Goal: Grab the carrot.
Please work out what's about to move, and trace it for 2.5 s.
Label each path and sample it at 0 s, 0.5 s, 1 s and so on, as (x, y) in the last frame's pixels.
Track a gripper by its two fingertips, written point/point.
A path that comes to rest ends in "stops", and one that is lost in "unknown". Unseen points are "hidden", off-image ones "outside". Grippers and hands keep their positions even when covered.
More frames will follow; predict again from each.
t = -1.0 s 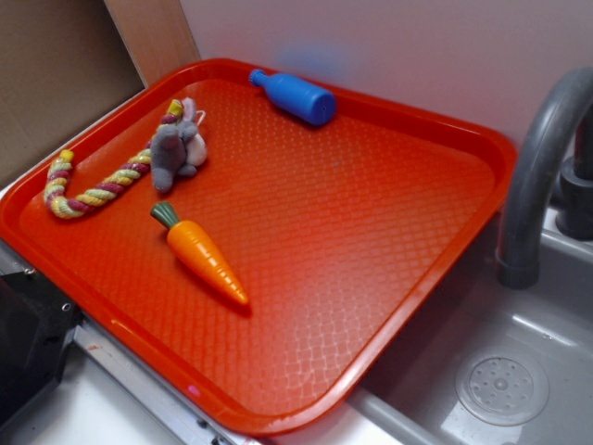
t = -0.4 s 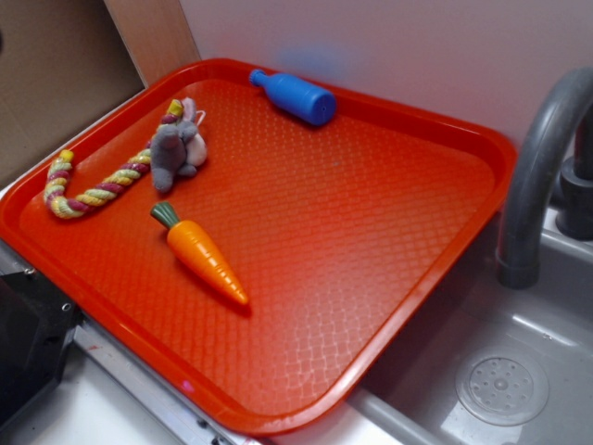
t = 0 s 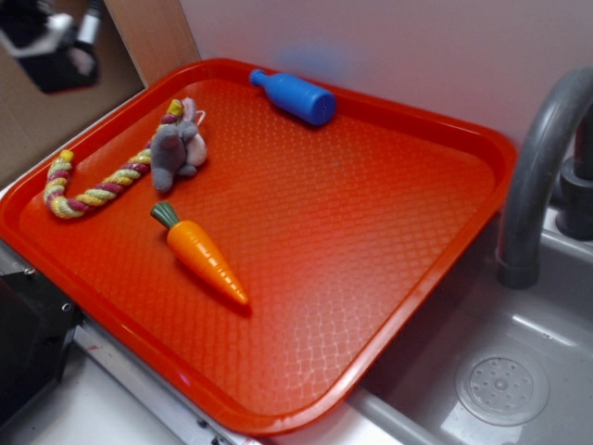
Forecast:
orange toy carrot: (200, 254) (200, 254) (204, 254) (207, 256) (186, 262) (114, 187)
robot's right gripper: outside/(79, 78) (129, 192)/(210, 157) (152, 256)/(222, 223) (188, 269)/(245, 245) (174, 251)/(229, 236) (112, 148)/(168, 149)

